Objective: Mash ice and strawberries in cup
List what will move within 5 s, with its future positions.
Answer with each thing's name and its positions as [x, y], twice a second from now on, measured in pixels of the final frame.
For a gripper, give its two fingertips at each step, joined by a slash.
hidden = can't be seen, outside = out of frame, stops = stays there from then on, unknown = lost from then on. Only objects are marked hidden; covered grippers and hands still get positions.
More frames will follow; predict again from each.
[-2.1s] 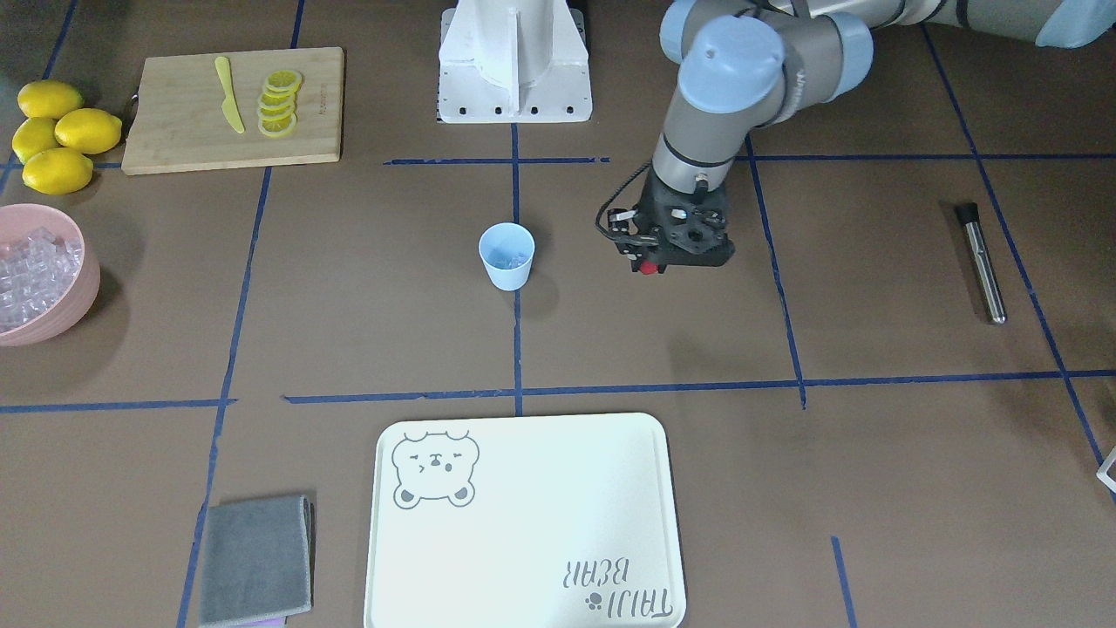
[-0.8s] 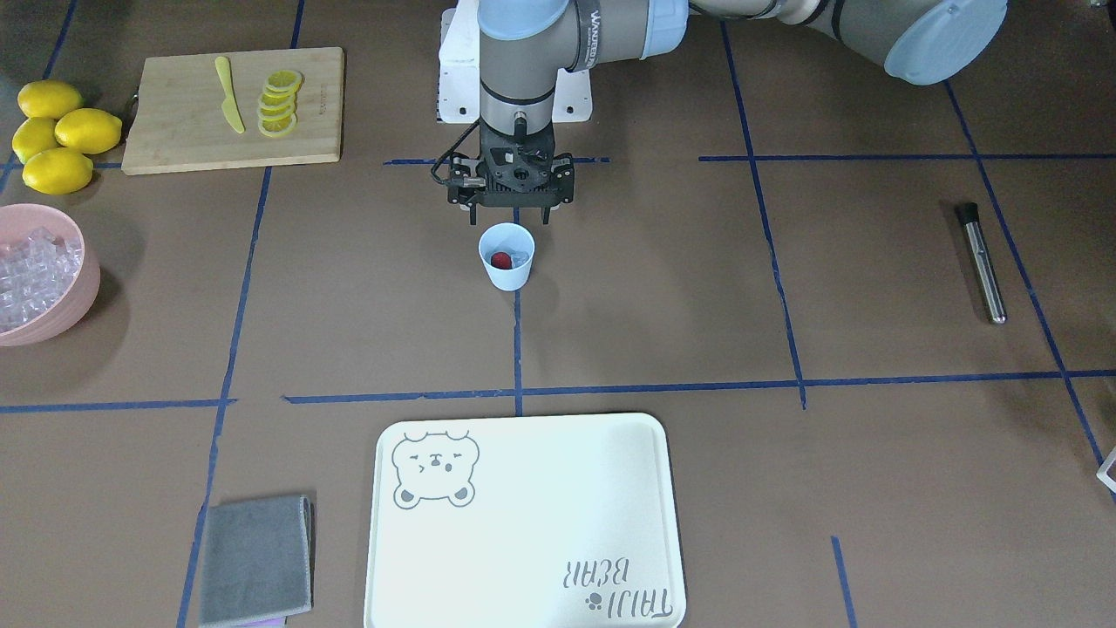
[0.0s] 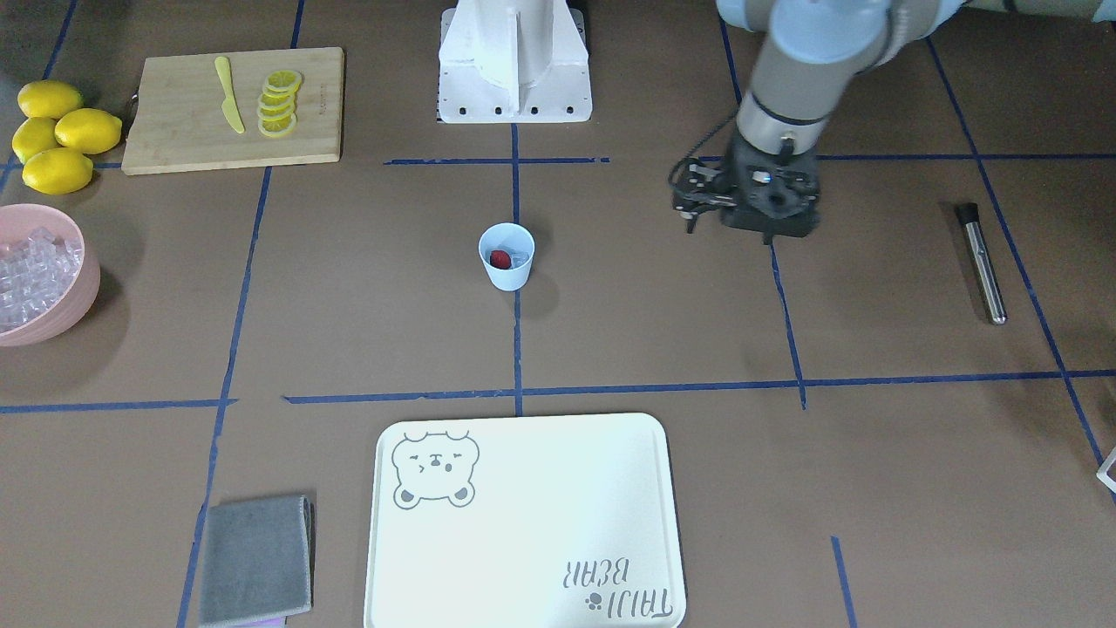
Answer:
steel muddler with black tip: [982, 262] [982, 262] [982, 262] [982, 262] [982, 262] [982, 262] [982, 262] [982, 262] [971, 270] [954, 283] [938, 295]
robot's left gripper: [754, 240]/[685, 230] [1026, 244]/[949, 226] outside/[1098, 210] outside/[1093, 247] [1062, 287]/[1005, 281] [1033, 297]/[978, 292] [1028, 298]/[973, 293] [1018, 298]/[965, 293] [997, 300]/[974, 298] [988, 305]/[970, 303] [950, 335]/[930, 328]

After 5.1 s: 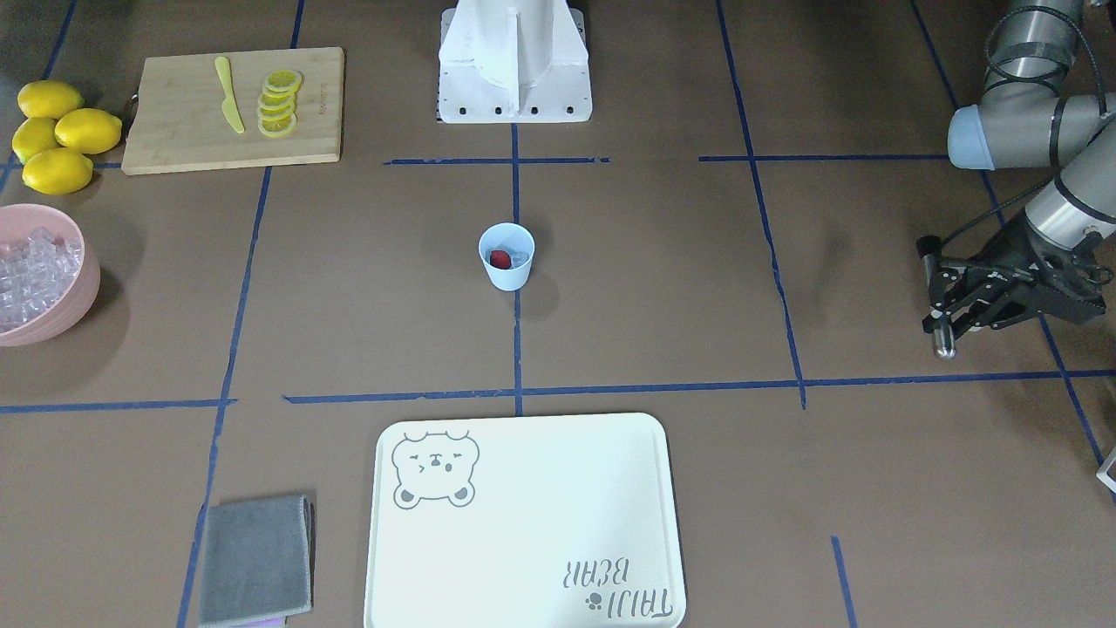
steel muddler with black tip: [936, 297] [815, 262] [693, 227] [585, 195] [534, 174] [507, 171] [503, 185] [499, 199] [495, 202] [491, 201] [489, 191]
robot's left gripper: [942, 338]/[922, 331] [872, 344]/[850, 329] [742, 278]/[725, 255] [571, 191]/[558, 169] [515, 154]/[503, 137] [498, 168]/[485, 153] [489, 180]/[477, 165] [490, 188]/[478, 173] [488, 196]/[475, 182] [481, 190]/[468, 175] [471, 178]/[457, 163]

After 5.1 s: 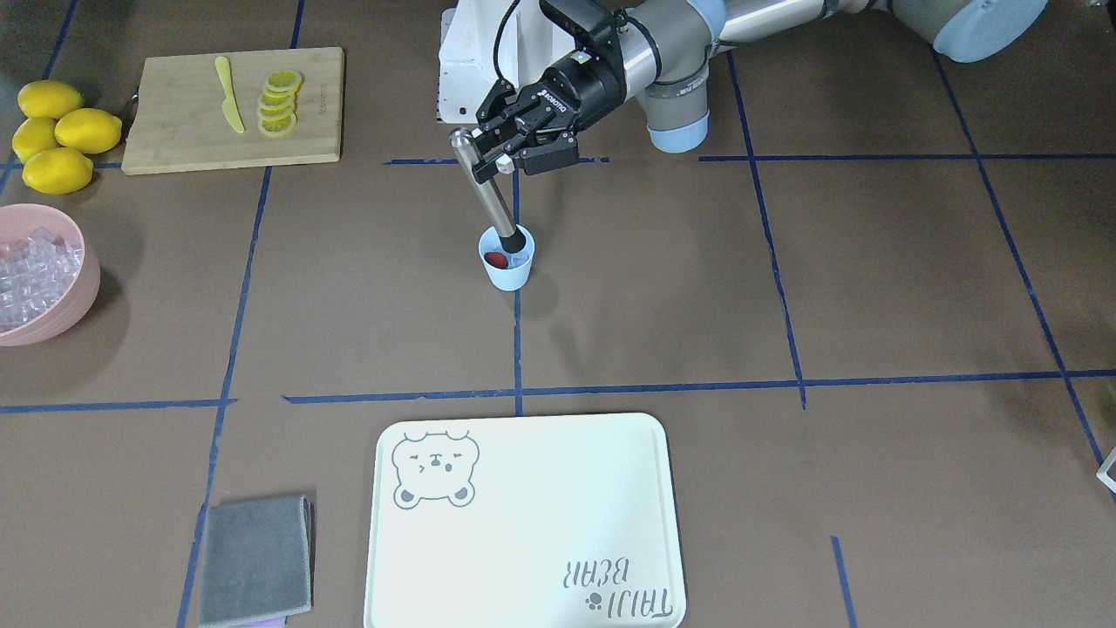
steel muddler with black tip: [488, 190] [541, 223] [623, 249] [769, 257] [877, 244] [963, 218] [972, 233] [977, 250] [982, 265] stops
robot's left gripper: [472, 180]/[457, 165] [502, 223]/[487, 211] [578, 274]/[564, 263] [731, 292]/[714, 282] [914, 289]/[889, 283] [989, 261]/[965, 263] [1006, 270]/[986, 272] [1008, 290]/[990, 291] [1020, 286]/[976, 287] [1091, 261]/[1028, 259] outside

